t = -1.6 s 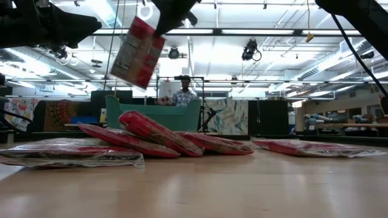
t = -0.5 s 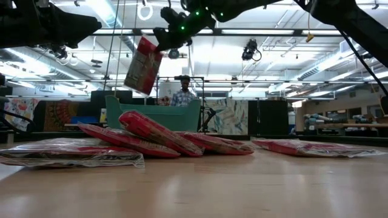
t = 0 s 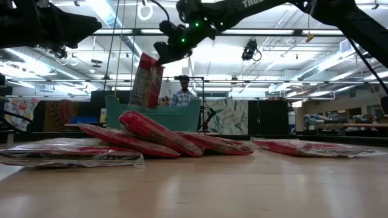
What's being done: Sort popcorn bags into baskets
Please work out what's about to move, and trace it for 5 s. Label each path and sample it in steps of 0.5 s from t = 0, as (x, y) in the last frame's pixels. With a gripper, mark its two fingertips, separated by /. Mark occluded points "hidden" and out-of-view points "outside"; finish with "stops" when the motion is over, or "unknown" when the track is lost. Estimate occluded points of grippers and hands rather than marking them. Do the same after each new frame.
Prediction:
red popcorn bag: (147, 82) (152, 96) (158, 111) hidden hidden hidden hidden hidden hidden hidden hidden
red popcorn bag: (159, 134) (159, 134) (159, 134) (159, 134) (159, 134) (160, 134) (161, 134) (164, 136) (167, 136) (175, 94) (170, 84)
red popcorn bag: (212, 144) (212, 144) (212, 144) (212, 144) (212, 144) (213, 144) (214, 144) (217, 144) (226, 145) stops
robot's left gripper: (102, 25)/(99, 21) (102, 28)/(100, 25) (103, 29)/(101, 25) (103, 29)/(101, 26) (103, 29)/(101, 26) (103, 30)/(102, 28) (104, 32)/(103, 30) (105, 35)/(104, 32) (105, 35)/(102, 33) (111, 42)/(103, 40) (137, 58)/(124, 54)
robot's right gripper: (156, 62)/(157, 62) (153, 76)/(153, 76) (178, 103)/(180, 100) (170, 75)/(173, 71) (150, 73)/(156, 73) (121, 62)/(139, 70) (108, 82)/(131, 84) (128, 131)/(146, 120) (141, 125)/(142, 125) (164, 51)/(164, 51) (167, 37)/(167, 37)

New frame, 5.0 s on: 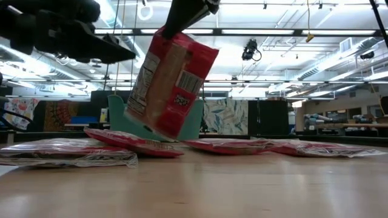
red popcorn bag: (170, 84) (167, 78) (163, 71) (159, 65) (156, 67) (152, 70) (153, 90) (155, 113) (156, 117) stops
robot's left gripper: (137, 58)/(124, 54) (156, 79)/(147, 78) (160, 74)/(159, 73) (159, 75)/(158, 75) (155, 68)/(155, 69) (150, 71)/(150, 72) (153, 95)/(154, 97) (156, 103)/(159, 107) (160, 82)/(159, 79) (130, 106)/(119, 107) (118, 115)/(91, 123)
robot's right gripper: (167, 37)/(167, 37) (160, 35)/(160, 35) (163, 20)/(163, 20) (198, 25)/(204, 28) (224, 48)/(232, 45) (246, 64)/(254, 59) (237, 57)/(247, 52) (236, 57)/(246, 53) (235, 62)/(245, 58) (232, 61)/(242, 57) (228, 60)/(238, 57)

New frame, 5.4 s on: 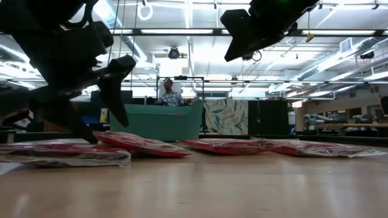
red popcorn bag: (141, 144) (148, 128) (154, 112) (160, 96) (157, 98) (153, 101) (151, 104) (152, 107) (153, 111) stops
red popcorn bag: (61, 154) (63, 153) (65, 153) (68, 152) stops
robot's left gripper: (127, 126)/(99, 143) (134, 133)/(116, 143) (133, 143)/(132, 143) (145, 81)/(145, 81) (156, 58)/(156, 58) (146, 84)/(146, 84) (150, 93)/(152, 96) (144, 103)/(133, 103) (100, 126)/(69, 134) (92, 123)/(51, 139) (87, 132)/(42, 148)

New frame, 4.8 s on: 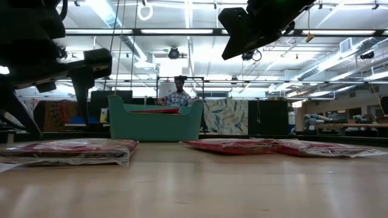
red popcorn bag: (68, 152) (72, 151) (90, 138) (118, 117) (145, 95) (150, 100) (150, 110) stops
robot's left gripper: (88, 125)/(44, 140) (90, 140)/(49, 157) (77, 143)/(74, 144) (139, 75)/(138, 76) (149, 84)/(149, 84) (147, 96)/(148, 97) (163, 86)/(160, 87) (156, 92)/(153, 93) (146, 72)/(143, 72) (139, 72)/(136, 71) (126, 69)/(123, 68)
robot's right gripper: (224, 58)/(234, 55) (223, 57)/(233, 54) (223, 58)/(233, 54) (223, 58)/(233, 54) (223, 58)/(233, 54) (223, 57)/(232, 54) (221, 62)/(231, 59) (199, 85)/(209, 86) (191, 103)/(203, 101) (208, 112)/(220, 110) (212, 122)/(224, 118)

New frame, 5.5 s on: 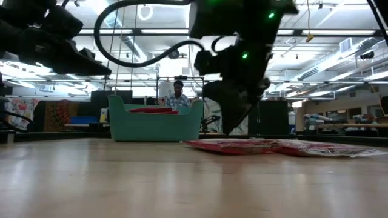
red popcorn bag: (229, 146) (209, 146) (189, 145) (186, 145) (186, 145) (186, 145) (174, 145) (162, 144) (160, 144) (161, 144) (157, 136)
robot's left gripper: (111, 72)/(106, 71) (99, 75)/(90, 72) (93, 83)/(84, 80) (102, 98)/(87, 99) (108, 107)/(92, 112) (119, 110)/(105, 116) (122, 125)/(106, 135) (120, 128)/(103, 137) (131, 126)/(121, 133) (128, 129)/(117, 137) (121, 115)/(106, 125)
robot's right gripper: (226, 133)/(235, 126) (161, 125)/(168, 124) (187, 111)/(189, 109) (217, 134)/(220, 128) (172, 121)/(176, 123) (210, 128)/(215, 122) (196, 149)/(198, 146) (193, 123)/(197, 119) (171, 132)/(173, 121) (169, 150)/(169, 139) (166, 134)/(167, 133)

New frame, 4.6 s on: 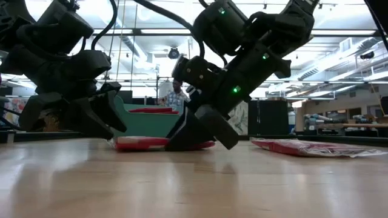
red popcorn bag: (161, 144) (156, 134) (151, 124) (153, 105) (163, 72) (160, 76) (153, 87) (155, 95) (152, 100) (151, 108) (150, 108)
robot's left gripper: (126, 130)/(115, 137) (122, 113)/(105, 125) (124, 110)/(111, 123) (121, 114)/(119, 115) (144, 69)/(144, 71) (147, 73)/(147, 75) (142, 83)/(142, 85) (136, 83)/(139, 88) (122, 84)/(126, 88) (120, 84)/(122, 87) (138, 75)/(135, 73)
robot's right gripper: (169, 150)/(169, 142) (163, 125)/(163, 125) (148, 107)/(149, 109) (140, 83)/(142, 90) (189, 41)/(193, 45) (201, 45)/(205, 48) (200, 46)/(204, 49) (199, 45)/(203, 49) (197, 42)/(201, 46) (200, 46)/(204, 51) (259, 84)/(262, 86)

